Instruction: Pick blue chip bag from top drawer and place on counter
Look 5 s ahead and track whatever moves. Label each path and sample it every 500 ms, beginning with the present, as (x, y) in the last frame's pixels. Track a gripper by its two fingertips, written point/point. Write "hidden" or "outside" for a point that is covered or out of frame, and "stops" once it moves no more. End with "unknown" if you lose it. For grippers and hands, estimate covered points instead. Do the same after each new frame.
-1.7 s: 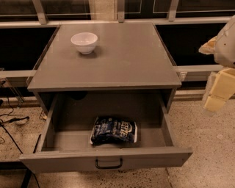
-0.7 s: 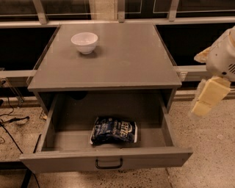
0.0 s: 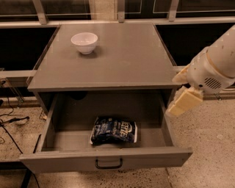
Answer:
robot gripper: (168, 115)/(173, 80) (155, 122)/(163, 84) (144, 126)/(153, 89) (137, 130)/(147, 91) (134, 133)/(145, 93) (127, 135)/(139, 97) (116, 140)/(129, 104) (108, 141)/(120, 106) (102, 142)/(114, 108) (103, 144)/(114, 111) (105, 145)/(115, 114)

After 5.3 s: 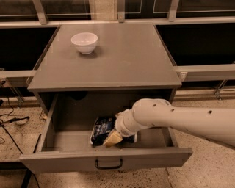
blue chip bag: (113, 131) (112, 131) (112, 130) (112, 128) (111, 121) (112, 115) (111, 106) (110, 92) (115, 68) (116, 57) (113, 52)
robot gripper: (105, 145)/(116, 115) (108, 137)/(113, 121) (109, 133)/(113, 123) (109, 130)/(113, 122) (108, 123)/(112, 115) (109, 116)/(113, 109) (108, 108)/(111, 101) (108, 94)/(111, 85) (113, 70)/(114, 62) (114, 59)/(115, 52) (111, 54)/(113, 47)

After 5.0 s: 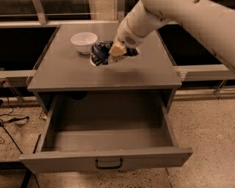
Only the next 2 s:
blue chip bag: (113, 52) (111, 57) (110, 62) stops
robot gripper: (111, 54)/(113, 47) (109, 59)/(112, 52) (108, 64)/(111, 57) stops

